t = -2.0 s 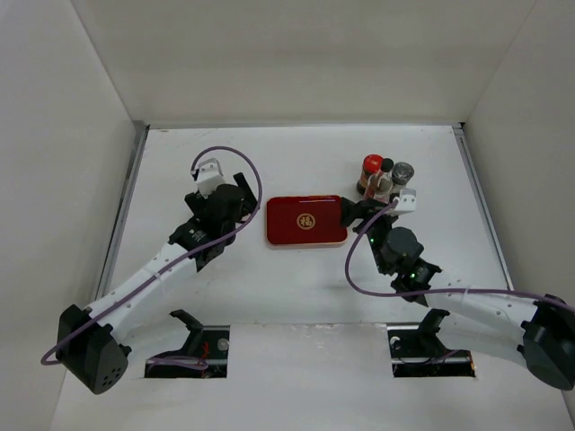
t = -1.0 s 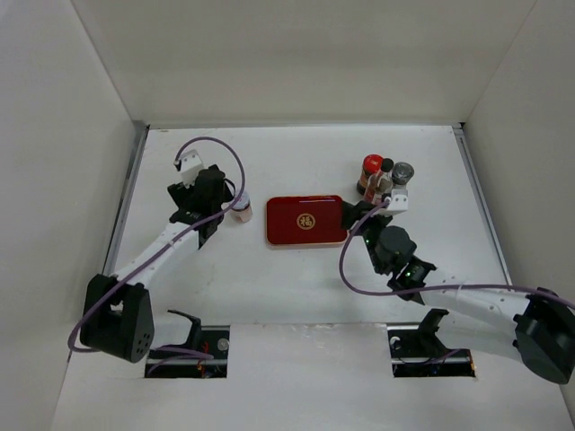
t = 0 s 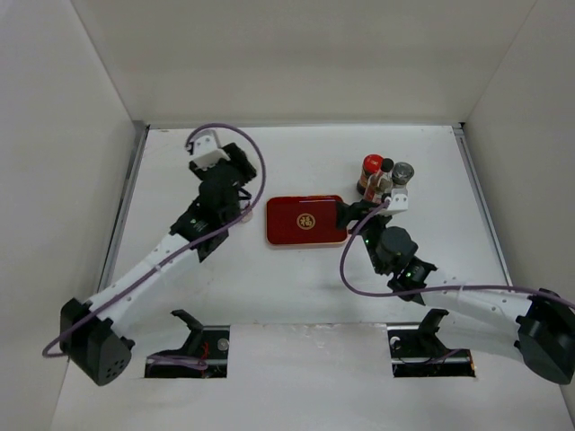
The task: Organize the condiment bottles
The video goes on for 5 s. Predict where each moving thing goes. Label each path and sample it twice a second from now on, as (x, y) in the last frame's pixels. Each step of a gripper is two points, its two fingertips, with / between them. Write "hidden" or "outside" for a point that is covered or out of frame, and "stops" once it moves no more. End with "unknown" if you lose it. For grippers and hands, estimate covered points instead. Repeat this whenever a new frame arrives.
robot's left gripper: (223, 162)/(242, 154) (274, 192)/(292, 192) (269, 190)/(296, 188) (224, 182)/(254, 172) (219, 204)/(247, 197) (230, 194)/(242, 190) (226, 198)/(251, 190) (233, 199)/(253, 194) (236, 211)/(257, 209) (290, 213)/(311, 216) (299, 197)/(318, 199)
robot's right gripper: (337, 200)/(360, 199) (344, 196)/(367, 197) (347, 193)/(372, 195) (347, 195)/(372, 196) (344, 197)/(370, 198) (345, 197)/(370, 198) (345, 197)/(370, 198) (344, 197)/(370, 198) (344, 197)/(370, 198) (379, 191)/(392, 195) (386, 192)/(399, 197)

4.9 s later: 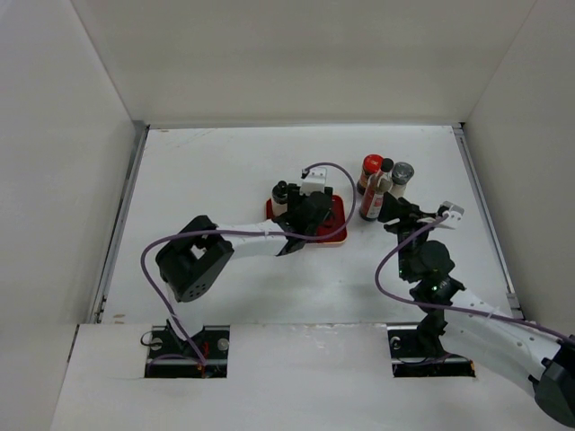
tall clear bottle with red label: (376, 191) (376, 191) (376, 191) (376, 191) (376, 191) (382, 187) (381, 184) (351, 186) (336, 185) stops
robot's left gripper: (300, 199)/(320, 201) (297, 194)/(317, 196) (298, 186)/(327, 186) (315, 172)/(323, 172) (246, 212)/(261, 210) (226, 229)/(253, 223) stops
robot's right gripper: (386, 191)/(399, 196) (381, 191)/(400, 198) (389, 193)/(396, 195) (378, 160)/(408, 168) (379, 163)/(408, 169) (382, 161)/(393, 163) (384, 148)/(397, 150) (349, 154)/(361, 154) (333, 157)/(344, 156) (326, 157)/(349, 155) (390, 145)/(406, 149)

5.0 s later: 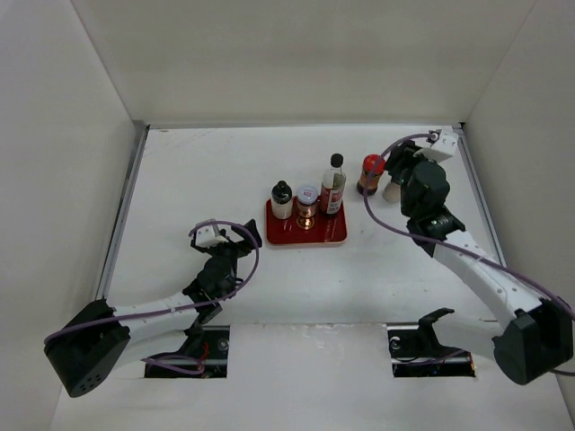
white grinder with gray cap: (398, 182) (398, 182) (398, 182) (385, 189) (332, 213) (293, 214) (290, 219) stops
sauce jar with red lid: (370, 175) (370, 175) (370, 175) (370, 175) (370, 175) (370, 175) (370, 175) (370, 175) (370, 176) (374, 192) (371, 212)
robot's right gripper: (394, 145)/(409, 150) (392, 165)/(421, 172) (391, 168)/(417, 175) (401, 173)/(421, 181) (335, 206)/(358, 204) (286, 205)/(307, 200) (278, 210)/(307, 202) (368, 166)/(386, 171) (367, 147)/(394, 155) (364, 163)/(385, 168) (363, 193)/(387, 196)

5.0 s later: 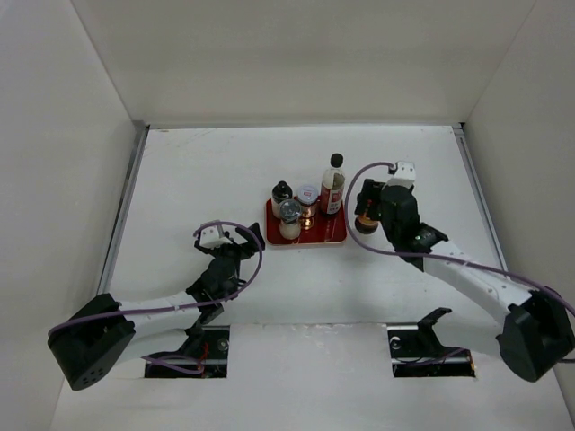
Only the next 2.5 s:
sauce jar with red lid: (369, 214) (327, 218) (320, 216) stops
robot's left gripper: (227, 230)/(256, 222) (228, 231)/(257, 222) (228, 231)/(257, 222) (227, 230)/(256, 221) (220, 210)/(251, 196) unknown
robot's right gripper: (360, 194)/(384, 197) (313, 208)/(337, 204) (305, 206)/(331, 202) (314, 198)/(344, 195) (351, 225)/(379, 230) unknown

